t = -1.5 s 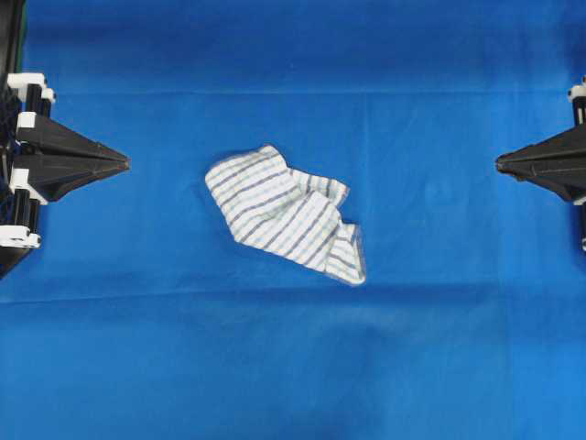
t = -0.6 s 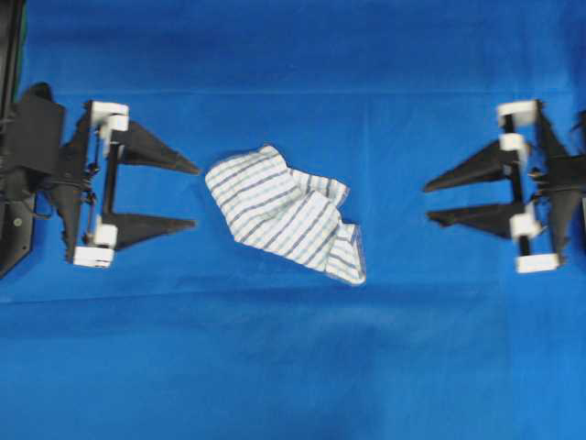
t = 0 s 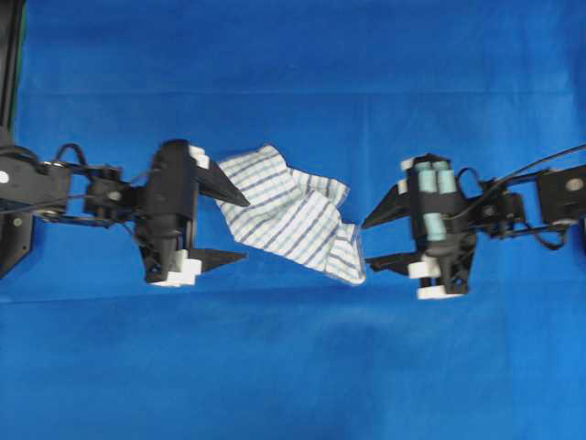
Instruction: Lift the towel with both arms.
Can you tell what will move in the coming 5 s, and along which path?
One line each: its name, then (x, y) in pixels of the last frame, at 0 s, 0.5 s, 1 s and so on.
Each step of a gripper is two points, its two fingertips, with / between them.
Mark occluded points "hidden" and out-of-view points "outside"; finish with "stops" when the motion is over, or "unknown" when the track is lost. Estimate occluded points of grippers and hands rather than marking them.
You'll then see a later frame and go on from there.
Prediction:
blue-striped white towel: (286, 213) (285, 213) (284, 213) (283, 207) (282, 199) (281, 183) (271, 191) (260, 200) stops
robot's left gripper: (253, 200)/(247, 264) (259, 217)/(255, 274) (260, 225)/(258, 261) (258, 235)/(258, 243) (257, 197)/(257, 206) (220, 143)/(219, 154) (225, 137)/(225, 149) (225, 86)/(224, 175) (237, 160)/(230, 237) (239, 214)/(229, 278) (240, 227)/(232, 284)
robot's right gripper: (371, 274)/(364, 216) (357, 287)/(353, 235) (346, 284)/(344, 244) (344, 269)/(343, 253) (355, 221)/(354, 202) (377, 153)/(377, 128) (378, 148)/(378, 121) (376, 169)/(379, 83) (361, 211)/(361, 139) (326, 262)/(323, 202) (321, 284)/(317, 230)

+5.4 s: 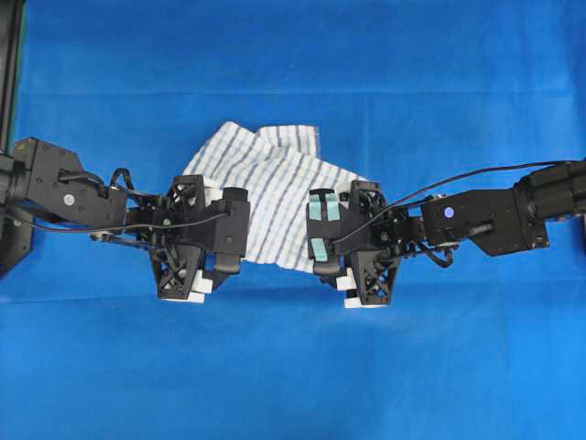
blue-striped white towel: (263, 202) (265, 201) (267, 189) (268, 170) (271, 156) (280, 175) (297, 198) (305, 205) (305, 205) (304, 204) (301, 202)
robot's left gripper: (240, 230)/(233, 280) (230, 243)/(230, 248) (239, 202)/(239, 207) (230, 142)/(230, 148) (233, 115)/(233, 122) (233, 99)/(233, 138) (222, 83)/(222, 172) (242, 174)/(239, 246) (253, 217)/(249, 279) (256, 237)/(250, 294) (243, 250)/(242, 264)
robot's right gripper: (321, 284)/(318, 233) (320, 266)/(319, 248) (323, 229)/(323, 208) (365, 149)/(366, 122) (396, 120)/(398, 90) (391, 136)/(395, 81) (388, 154)/(395, 66) (369, 215)/(374, 146) (357, 250)/(363, 194) (348, 270)/(351, 217) (349, 250)/(350, 229)

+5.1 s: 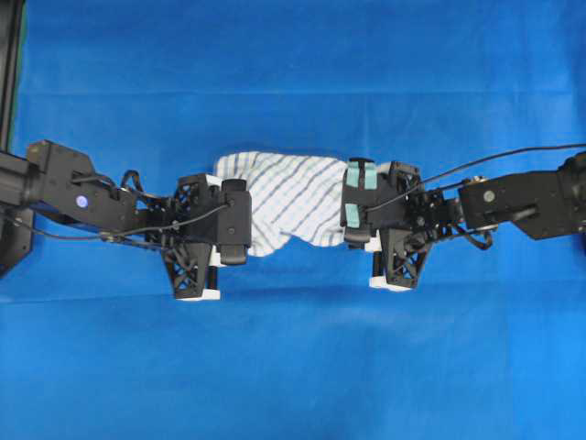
blue-striped white towel: (300, 202) (292, 190) (307, 156) (317, 132) (316, 125) (321, 179) (324, 205) stops
robot's left gripper: (237, 252)/(237, 259) (242, 204)/(242, 212) (218, 143)/(219, 153) (199, 110)/(199, 122) (201, 106)/(200, 124) (193, 68)/(190, 166) (220, 135)/(214, 219) (242, 183)/(236, 253) (256, 213)/(250, 273) (255, 226)/(251, 265) (252, 234)/(252, 241)
robot's right gripper: (348, 248)/(349, 230) (351, 217)/(353, 196) (388, 136)/(392, 109) (415, 98)/(420, 67) (414, 100)/(420, 67) (406, 125)/(424, 32) (380, 175)/(393, 96) (368, 261)/(370, 194) (362, 301)/(362, 244) (361, 302)/(362, 250) (357, 272)/(358, 254)

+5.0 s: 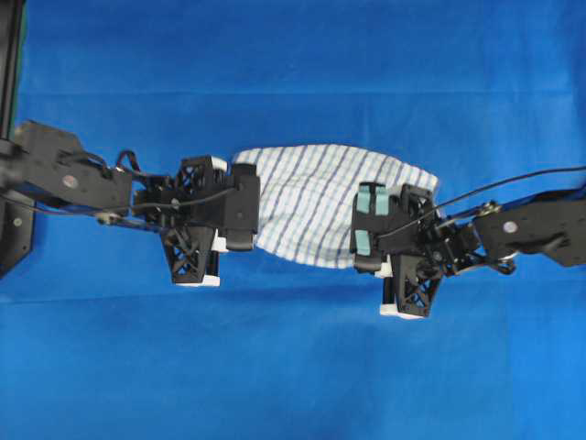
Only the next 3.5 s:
blue-striped white towel: (326, 203) (306, 202) (293, 167) (291, 155) (289, 207) (293, 213) stops
robot's left gripper: (252, 234)/(252, 241) (234, 194)/(233, 203) (194, 134)/(193, 145) (188, 126)/(187, 137) (189, 72)/(177, 175) (194, 87)/(183, 189) (228, 131)/(220, 216) (237, 162)/(231, 234)
robot's right gripper: (357, 272)/(358, 254) (368, 214)/(372, 191) (403, 138)/(407, 107) (409, 129)/(414, 96) (402, 146)/(421, 45) (399, 154)/(417, 57) (380, 206)/(391, 127) (374, 242)/(380, 176)

